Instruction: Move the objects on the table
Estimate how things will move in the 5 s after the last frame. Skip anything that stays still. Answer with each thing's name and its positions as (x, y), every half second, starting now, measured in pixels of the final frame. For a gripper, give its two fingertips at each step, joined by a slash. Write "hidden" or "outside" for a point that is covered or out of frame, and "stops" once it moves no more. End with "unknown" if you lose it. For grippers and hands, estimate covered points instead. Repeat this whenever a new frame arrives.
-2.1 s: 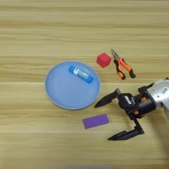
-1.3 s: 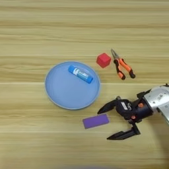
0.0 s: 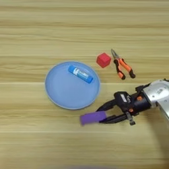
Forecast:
purple rectangular block: (93, 118) (76, 82) (79, 82) (79, 82) stops
red cube: (104, 60) (104, 60) (104, 60) (104, 60) (104, 60) (104, 60) (104, 60) (104, 60) (104, 60) (101, 57) (89, 52)
black robot gripper: (96, 112)/(99, 122) (81, 79)/(80, 89) (86, 81)/(81, 89) (93, 65)/(84, 75) (100, 50)/(87, 62) (106, 44)/(90, 56) (109, 51)/(94, 60) (108, 54)/(98, 60) (107, 55)/(100, 60) (104, 52)/(97, 57) (92, 46)/(85, 54)

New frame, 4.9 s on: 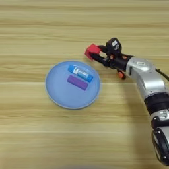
red cube: (93, 52) (74, 53) (62, 70) (62, 75) (63, 76) stops
orange and black pliers: (122, 66) (122, 66) (122, 66) (122, 66) (122, 66) (122, 66) (122, 66) (122, 66) (122, 66) (121, 64) (118, 58)
black robot gripper: (96, 46)/(89, 53) (77, 46)/(71, 57) (64, 62)/(58, 72) (64, 67)/(58, 76) (65, 64)/(57, 76) (87, 64)/(76, 75) (108, 64)/(95, 74) (125, 64)/(110, 73) (124, 64)/(112, 71) (123, 63)/(112, 68) (120, 54)/(110, 61)

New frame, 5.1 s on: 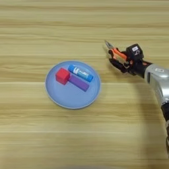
orange and black pliers: (118, 57) (105, 52) (83, 66) (73, 81) (72, 88) (71, 89) stops
black robot gripper: (120, 53)/(109, 59) (107, 48)/(97, 58) (87, 61)/(81, 76) (77, 75)/(74, 92) (74, 79)/(73, 98) (74, 76)/(71, 97) (73, 74)/(70, 96) (72, 69)/(68, 91) (71, 64)/(64, 84) (69, 66)/(60, 83) (64, 68)/(59, 80)

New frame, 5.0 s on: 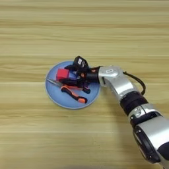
red cube: (62, 76) (61, 74) (64, 63) (84, 49) (102, 47) (106, 53) (110, 59) (114, 63) stops
black robot gripper: (64, 68)/(59, 80) (64, 68)/(59, 78) (68, 56)/(63, 66) (89, 43)/(83, 51) (108, 42)/(100, 49) (112, 49)/(104, 56) (117, 55)/(107, 62) (118, 57)/(108, 64) (110, 36)/(96, 48) (99, 46)/(86, 60) (89, 56)/(76, 72)

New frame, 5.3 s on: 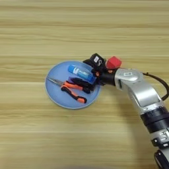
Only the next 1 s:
black robot gripper: (83, 62)/(70, 79) (81, 63)/(69, 77) (79, 68)/(71, 78)

